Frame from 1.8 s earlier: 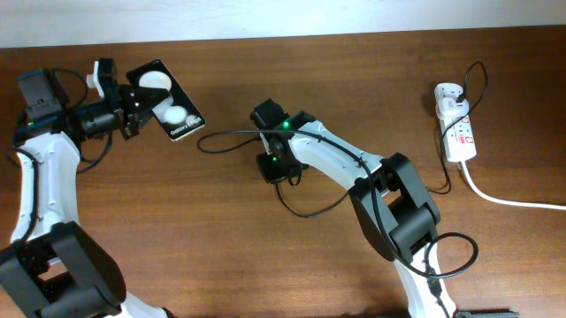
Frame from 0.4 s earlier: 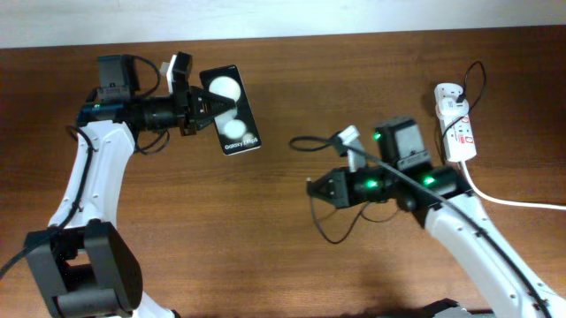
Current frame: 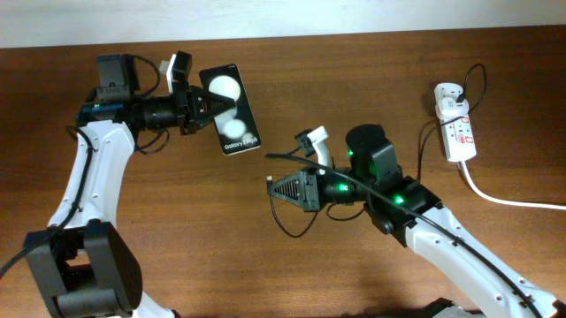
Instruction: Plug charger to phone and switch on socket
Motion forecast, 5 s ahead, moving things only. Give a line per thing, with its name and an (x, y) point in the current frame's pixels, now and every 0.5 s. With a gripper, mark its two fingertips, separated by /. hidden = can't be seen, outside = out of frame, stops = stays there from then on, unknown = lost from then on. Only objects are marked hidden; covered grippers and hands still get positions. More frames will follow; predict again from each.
black Galaxy phone: (230, 110) (229, 107) (245, 111) (246, 112) (247, 112) (246, 112) (247, 114) stops
robot's left gripper: (233, 104)/(233, 103) (233, 101)/(233, 101) (247, 105)/(247, 105) (250, 107)/(250, 106) (250, 107)/(250, 106) (250, 107)/(250, 106) (250, 108)/(250, 108) (259, 111)/(259, 110) (259, 110)/(259, 110) (255, 109)/(255, 109) (254, 108)/(253, 108)
robot's right gripper: (271, 189)/(271, 189) (257, 188)/(257, 188) (256, 188)/(257, 188) (255, 185)/(255, 185) (255, 183)/(255, 183) (257, 180)/(258, 180) (260, 175)/(260, 175) (260, 176)/(260, 176) (260, 178)/(260, 178) (259, 177)/(259, 177) (266, 176)/(266, 176)

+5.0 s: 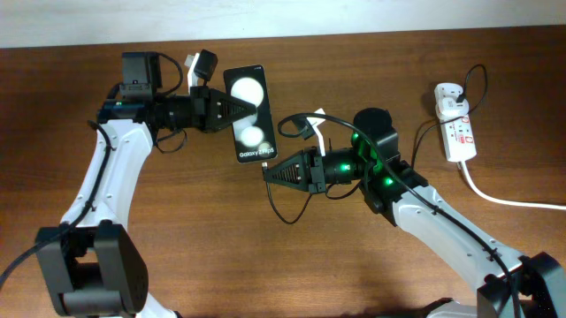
black Galaxy phone: (250, 114) (250, 112) (251, 111) (255, 110) (260, 111) stops
robot's left gripper: (254, 108)/(253, 108) (254, 108)/(253, 108) (253, 105)/(253, 105) (258, 104)/(258, 104) (265, 106)/(265, 106) stops
robot's right gripper: (266, 176)/(266, 176) (266, 176)/(266, 176) (266, 175)/(266, 175) (266, 173)/(266, 173) (266, 173)/(266, 173) (266, 172)/(266, 172) (268, 169)/(268, 169) (268, 169)/(268, 169) (272, 166)/(272, 166) (274, 164)/(274, 164) (282, 167)/(289, 166)

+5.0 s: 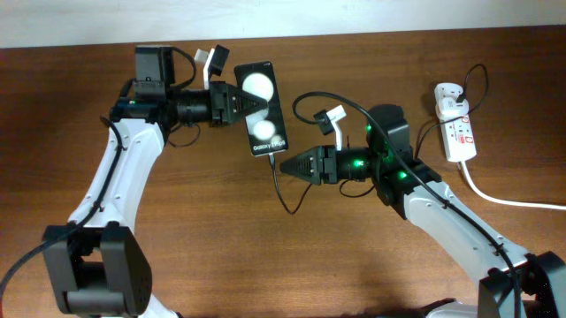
black Galaxy phone: (261, 109) (250, 147) (249, 163) (247, 165) (243, 167) stops
robot's left gripper: (265, 103)/(265, 103) (253, 142)/(253, 142) (251, 161)/(252, 160) (245, 163)/(252, 159) (232, 169)/(251, 161) (192, 157)/(226, 151) (149, 91)/(199, 86) (143, 101)/(195, 96) stops
robot's right gripper: (282, 167)/(289, 166) (287, 174)/(298, 174) (288, 174)/(300, 174) (289, 176)/(300, 176) (289, 176)/(300, 176) (294, 187)/(303, 186) (339, 190)/(357, 188) (450, 138)/(450, 138) (504, 102)/(504, 102) (490, 108)/(490, 108) (486, 111)/(486, 111)

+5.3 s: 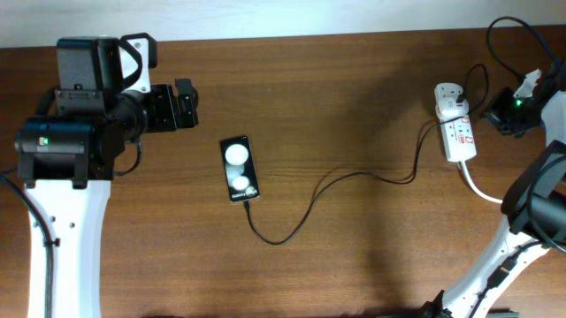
robot's right gripper: (481, 115)/(481, 115) (482, 115)/(482, 115) (482, 114)/(482, 114) (469, 115)/(469, 115) (465, 117)/(465, 117) (463, 118)/(463, 118) (460, 122)/(460, 122) (481, 96)/(481, 96) (392, 182)/(441, 170) (403, 183)/(455, 159) (387, 196)/(437, 179)

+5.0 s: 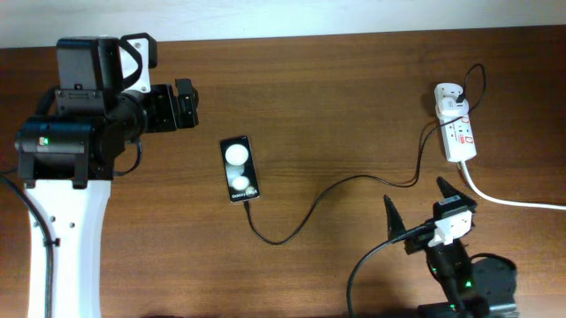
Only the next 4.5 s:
robot's left gripper: (143, 101)/(195, 96) (143, 101)/(195, 96) (143, 101)/(195, 96) (143, 101)/(195, 96) (130, 126)/(184, 120) (149, 174)/(197, 174) (156, 200)/(203, 206) stops
robot's right gripper: (387, 196)/(437, 179) (380, 195)/(426, 180) (377, 200)/(422, 186) stops

